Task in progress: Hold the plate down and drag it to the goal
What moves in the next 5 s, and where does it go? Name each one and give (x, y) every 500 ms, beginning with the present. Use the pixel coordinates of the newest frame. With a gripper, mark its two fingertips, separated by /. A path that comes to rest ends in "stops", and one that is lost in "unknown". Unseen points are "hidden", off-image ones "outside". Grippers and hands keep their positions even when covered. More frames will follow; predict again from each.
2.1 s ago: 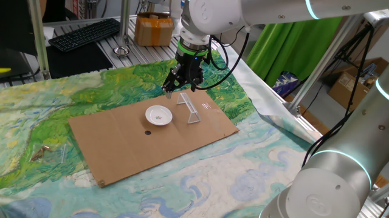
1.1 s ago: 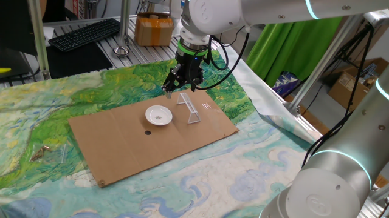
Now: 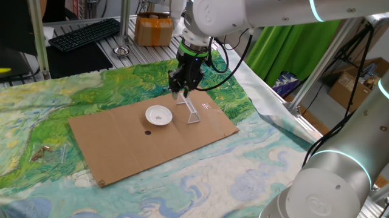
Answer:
gripper: (172, 98)/(185, 96) (178, 97)/(179, 97) (177, 98)/(177, 98) (173, 101)/(173, 101) (168, 103)/(168, 103) (163, 103)/(163, 103) (161, 103)/(161, 103) (160, 105)/(160, 105) (159, 107)/(159, 107) (158, 109)/(158, 109) (157, 110)/(157, 110)

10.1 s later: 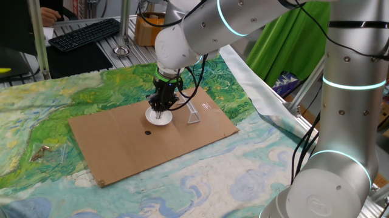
gripper: (158, 116)/(158, 116) (158, 116)/(158, 116) (158, 116)/(158, 116) (159, 115)/(159, 115) (160, 115)/(160, 115) (161, 115)/(161, 115) stops

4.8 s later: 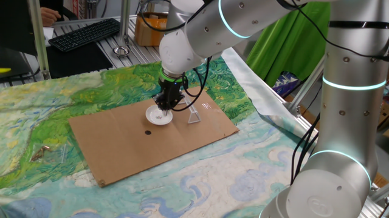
gripper: (164, 113)/(164, 113) (162, 114)/(162, 114) (157, 116)/(157, 116) (156, 118)/(156, 118) (156, 118)/(156, 118) (156, 118)/(156, 118) (155, 118)/(157, 118) (151, 119)/(162, 116) (150, 119)/(164, 115) stops

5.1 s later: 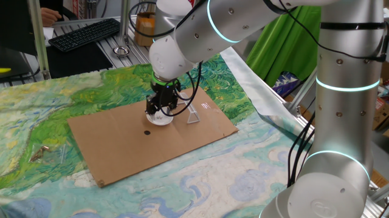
small white plate: (160, 115) (162, 115) (164, 115) (165, 114) stops
gripper: (152, 118)/(166, 114) (155, 117)/(169, 113) (157, 117)/(170, 113) (158, 116)/(172, 112) (161, 116)/(174, 112) (162, 116)/(175, 111) (162, 116)/(175, 111) (162, 116)/(175, 111) (164, 115)/(172, 112) (166, 115)/(171, 113) (169, 113)/(169, 113)

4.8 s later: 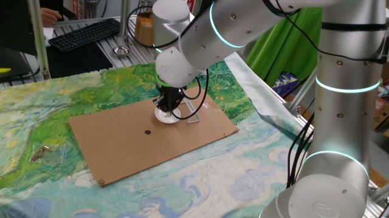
gripper: (169, 113)/(169, 113) (170, 113)/(170, 113) (172, 113)/(172, 113) (173, 112)/(173, 112) (174, 112)/(174, 112) (175, 112)/(175, 112) (175, 112)/(175, 112) (176, 111)/(176, 111) stops

